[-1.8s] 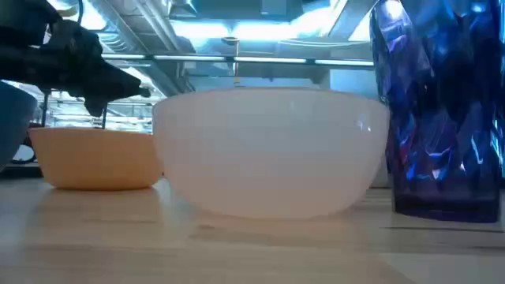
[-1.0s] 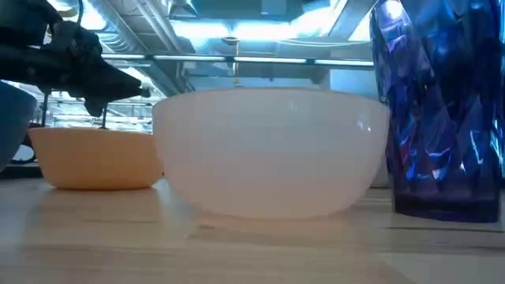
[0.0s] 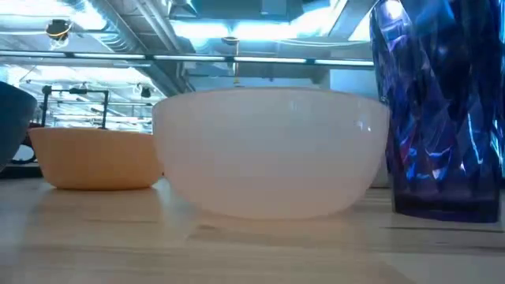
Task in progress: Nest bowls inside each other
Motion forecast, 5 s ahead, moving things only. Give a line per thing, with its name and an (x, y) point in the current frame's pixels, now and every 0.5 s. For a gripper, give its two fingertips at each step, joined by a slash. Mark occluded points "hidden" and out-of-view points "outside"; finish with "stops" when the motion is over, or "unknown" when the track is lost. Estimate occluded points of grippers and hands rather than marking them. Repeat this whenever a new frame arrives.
orange bowl: (99, 158) (99, 158) (99, 158) (99, 158) (99, 158) (99, 158) (100, 157) (105, 157) (107, 159) (107, 159) (122, 154)
left gripper: outside outside (103, 58)/(99, 55) (107, 110)/(104, 107) (107, 116)/(103, 114) (108, 127)/(105, 124) (110, 138)/(107, 134) (127, 147)/(123, 142) (147, 142)/(143, 138) (151, 155)/(146, 150) (159, 151)/(153, 147)

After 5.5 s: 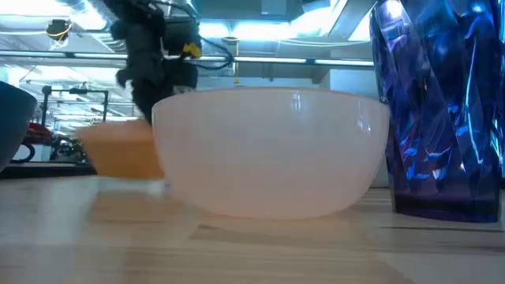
translucent pink bowl: (271, 152) (271, 152) (271, 152) (256, 150) (245, 151) (234, 152) (215, 148) (209, 143) (194, 144) (191, 150) (188, 153)
orange bowl: (142, 148) (182, 94) (222, 39) (237, 54) (243, 96) (231, 124) (215, 132) (208, 129) (194, 129) (191, 144) (188, 149)
left gripper: (167, 142)/(162, 139) outside outside outside (247, 107)/(244, 110) (241, 134)/(239, 135) (231, 140)/(230, 142) (226, 139)/(224, 140) (219, 136)/(221, 137) (215, 138)/(226, 140) (214, 133)/(226, 135)

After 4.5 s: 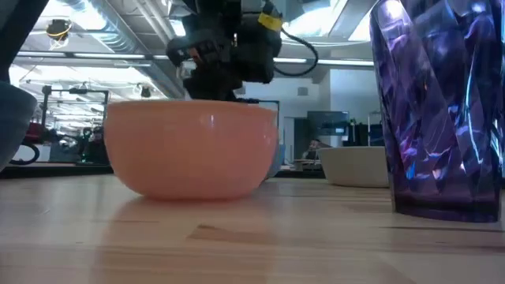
light grey bowl: (365, 166) (365, 166) (365, 166) (365, 166) (365, 166) (365, 166) (365, 166) (365, 166) (364, 166) (363, 166) (343, 139)
left gripper: (215, 138)/(226, 140) (214, 133)/(226, 135) (218, 124)/(226, 126) (216, 118)/(224, 121) (200, 91)/(201, 90) (189, 75)/(186, 72) (183, 72)/(180, 69) (177, 65)/(174, 63) (177, 65)/(174, 63) (172, 75)/(169, 73) (162, 90)/(159, 89)
right gripper: outside outside outside outside outside (330, 54)/(358, 44) (335, 118)/(365, 109) (373, 143)/(394, 139) (383, 164)/(397, 163) (387, 168)/(393, 167) (368, 142)/(375, 142)

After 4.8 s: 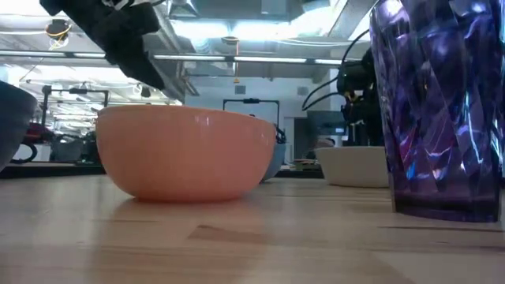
translucent pink bowl: (185, 153) (185, 153) (185, 153) (185, 153) (185, 153) (185, 153) (208, 154) (230, 155) stops
orange bowl: (185, 147) (185, 147) (185, 147) (185, 147) (185, 147) (185, 147) (208, 148) (230, 149) stops
light grey bowl: (363, 166) (313, 97) (264, 27) (229, 12) (197, 31) (196, 86) (215, 120) (230, 137) stops
left gripper: (164, 89)/(161, 88) (160, 92)/(157, 90) (155, 94)/(152, 93) (153, 95)/(149, 95) (151, 96)/(147, 95) (151, 96)/(147, 95) (151, 96)/(147, 95) (151, 96)/(147, 95) (142, 90)/(142, 89) (94, 64)/(116, 59) (56, 42)/(93, 27)
right gripper: (387, 168)/(393, 167) (341, 103)/(348, 103) (296, 37)/(304, 39) (260, 27)/(268, 32) (231, 46)/(239, 51) (227, 101)/(234, 105) (243, 126)/(252, 128) (242, 113)/(264, 113) (224, 71)/(260, 67) (252, 34)/(283, 27) (281, 11)/(311, 5)

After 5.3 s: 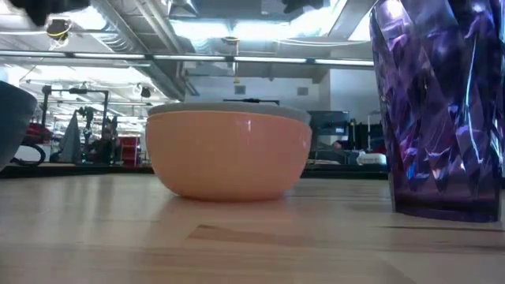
dark teal bowl: (2, 129) (2, 129) (2, 129) (2, 129) (0, 112) (117, 59) (194, 58) (217, 101) (217, 120) stops
left gripper: (38, 25)/(87, 5) (30, 73)/(96, 32) (16, 106)/(89, 61) (8, 126)/(59, 103) (4, 117)/(36, 105) (113, 64)/(127, 64) (191, 66)/(198, 69) (218, 105)/(224, 108) (220, 117)/(230, 120) (220, 101)/(239, 105) (207, 85)/(211, 82)
right gripper: (286, 13)/(315, 7) (287, 12)/(316, 6) (288, 12)/(317, 6) (288, 13)/(317, 6) (290, 14)/(320, 6) (312, 15)/(342, 6) (325, 16)/(355, 6) (327, 17)/(357, 6) (327, 17)/(357, 6) (327, 17)/(357, 6) (329, 30)/(357, 16)

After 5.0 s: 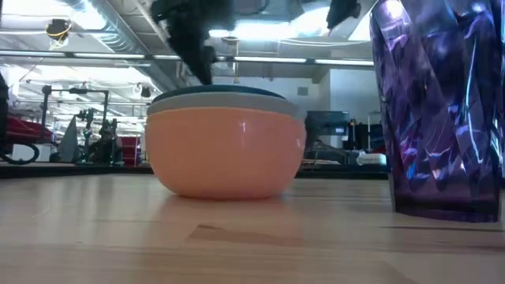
light blue bowl: hidden hidden hidden hidden hidden hidden hidden (261, 92) (245, 69) (234, 64) (236, 80)
left gripper: (207, 85)/(211, 82) (183, 66)/(183, 63) (170, 53)/(166, 50) (170, 53)/(167, 50) (170, 54)/(167, 50) (169, 55)/(166, 52) (168, 56)/(165, 53) (159, 64)/(155, 61) (148, 62)/(144, 60) (144, 57)/(140, 56) (144, 58)/(140, 56)
right gripper: (329, 30)/(357, 16) (283, 66)/(307, 71) (246, 108)/(272, 117) (260, 129)/(280, 134) (267, 152)/(282, 154) (269, 155)/(280, 156) (271, 157)/(278, 158) (274, 119)/(279, 120) (260, 72)/(266, 74) (245, 68)/(252, 71) (241, 85)/(247, 88)

